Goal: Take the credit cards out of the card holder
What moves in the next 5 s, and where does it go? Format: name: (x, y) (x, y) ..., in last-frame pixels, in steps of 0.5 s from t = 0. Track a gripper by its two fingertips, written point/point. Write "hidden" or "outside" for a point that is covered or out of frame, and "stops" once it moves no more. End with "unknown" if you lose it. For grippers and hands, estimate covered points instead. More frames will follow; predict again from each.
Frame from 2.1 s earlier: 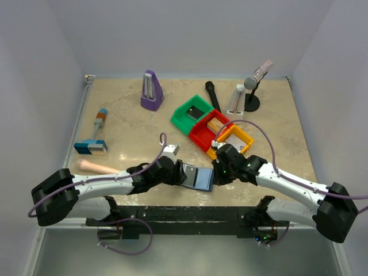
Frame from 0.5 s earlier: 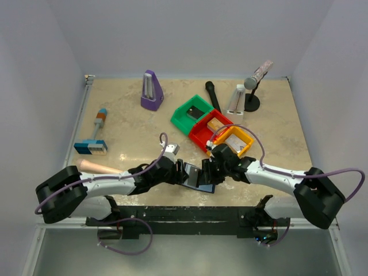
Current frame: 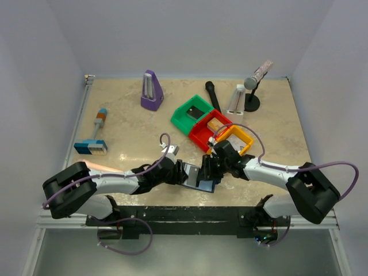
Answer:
black credit card: (193, 176) (191, 175) (190, 175) (188, 175) (188, 175) (187, 175) (186, 175) (185, 175) stops
robot's left gripper: (180, 175)/(188, 176) (179, 175)/(186, 175) (179, 175)/(182, 175) (178, 175)/(180, 175) (177, 176)/(181, 175) (174, 175)/(180, 175) (174, 175)/(178, 175) (173, 175)/(177, 174) (174, 175)/(178, 174) (176, 175)/(176, 175) (176, 178)/(176, 178)
robot's right gripper: (198, 179)/(203, 179) (196, 177)/(201, 178) (195, 176)/(200, 177) (192, 175)/(197, 175) (190, 176)/(195, 176) (188, 175)/(193, 176) (188, 174)/(192, 175) (188, 172)/(192, 173) (187, 172)/(191, 173) (187, 173)/(192, 174) (187, 176)/(193, 178)

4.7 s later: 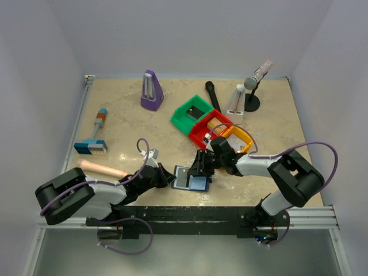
blue card holder: (191, 179) (192, 179) (192, 179) (193, 179) (193, 179) (193, 179) (194, 179) (195, 175) (192, 170) stops
black credit card: (183, 178) (184, 178) (185, 178) (185, 178) (185, 178) (185, 177) (187, 176) (188, 172) (186, 168) stops
robot's left gripper: (175, 177)/(175, 177) (177, 178)/(177, 178) (177, 178)/(177, 178) (177, 177)/(177, 177) (177, 177)/(178, 176) (178, 176)/(179, 175) (180, 175)/(180, 175) (182, 169)/(182, 169) (178, 166)/(178, 166) (174, 169)/(175, 167) (174, 163)/(178, 159)
robot's right gripper: (188, 174)/(192, 175) (187, 177)/(192, 179) (186, 177)/(191, 178) (186, 176)/(191, 178) (186, 176)/(192, 178) (186, 177)/(192, 178) (186, 177)/(193, 178) (189, 175)/(196, 177) (186, 171)/(192, 172) (186, 169)/(192, 170) (190, 167)/(197, 167)

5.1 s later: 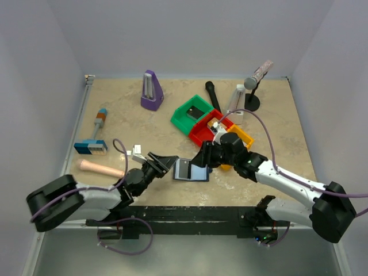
robot's left gripper: (173, 160)/(177, 156) (154, 165)/(169, 158) (155, 159)/(169, 156) (167, 170)/(179, 170) (173, 171)/(178, 171) (168, 166)/(172, 166) (178, 170)/(178, 170) (176, 170)/(176, 170) stops
robot's right gripper: (191, 162)/(198, 161) (197, 158)/(206, 156) (191, 165)/(205, 162) (185, 172)/(196, 171) (187, 170)/(196, 172) (186, 168)/(195, 169) (187, 170)/(195, 171) (186, 170)/(194, 171) (183, 169)/(191, 170) stops

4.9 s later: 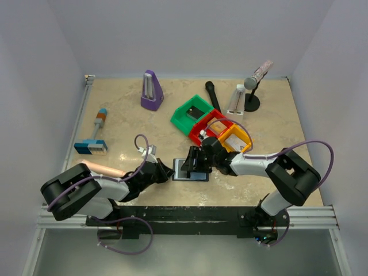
robot's right gripper: (181, 169)/(190, 170) (182, 169)/(188, 170) (182, 168)/(188, 170) (182, 166)/(187, 168) (180, 167)/(185, 169) (178, 169)/(182, 170) (178, 170)/(183, 171) (180, 171)/(184, 172) (182, 171)/(187, 172) stops

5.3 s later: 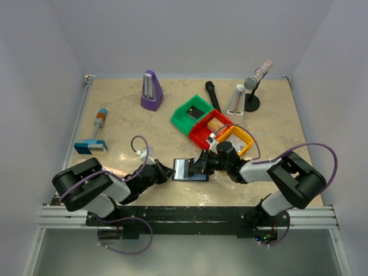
black credit card: (190, 168) (193, 166) (195, 166) (193, 168) (192, 170) (192, 171) (191, 171) (191, 169) (191, 142) (191, 121) (192, 117)
robot's left gripper: (174, 171)/(174, 171) (174, 171)/(174, 171) (171, 171)/(179, 169) (183, 171)/(187, 172) (184, 171)/(187, 175) (184, 172)/(186, 174) (185, 173)/(186, 175) (186, 173)/(186, 173) (186, 153)/(186, 153) (194, 110)/(194, 110) (192, 105)/(192, 105)
robot's right gripper: (188, 171)/(189, 171) (193, 169)/(193, 169) (201, 162)/(201, 162) (197, 171)/(197, 171) (195, 173)/(195, 173) (194, 174)/(194, 174) (193, 174)/(193, 174) (193, 174)/(193, 174) (202, 173)/(213, 166) (216, 173)/(229, 166) (217, 174)/(230, 167)

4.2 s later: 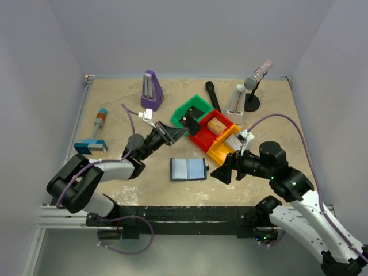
black credit card: (190, 124) (192, 120) (193, 115) (194, 111) stops
robot's left gripper: (188, 129)/(188, 129) (194, 110)/(194, 110) (192, 107)/(192, 107) (194, 110)/(194, 110) (196, 112)/(196, 112) (197, 113)/(198, 112) (196, 114)/(200, 110) (188, 114)/(193, 109) (144, 132)/(157, 124) (136, 156)/(150, 149) (178, 106)/(186, 103)
robot's right gripper: (211, 173)/(223, 165) (216, 174)/(229, 166) (217, 174)/(230, 167) (217, 174)/(230, 167) (217, 174)/(230, 167) (217, 174)/(230, 167) (216, 174)/(230, 167) (216, 173)/(229, 167) stops

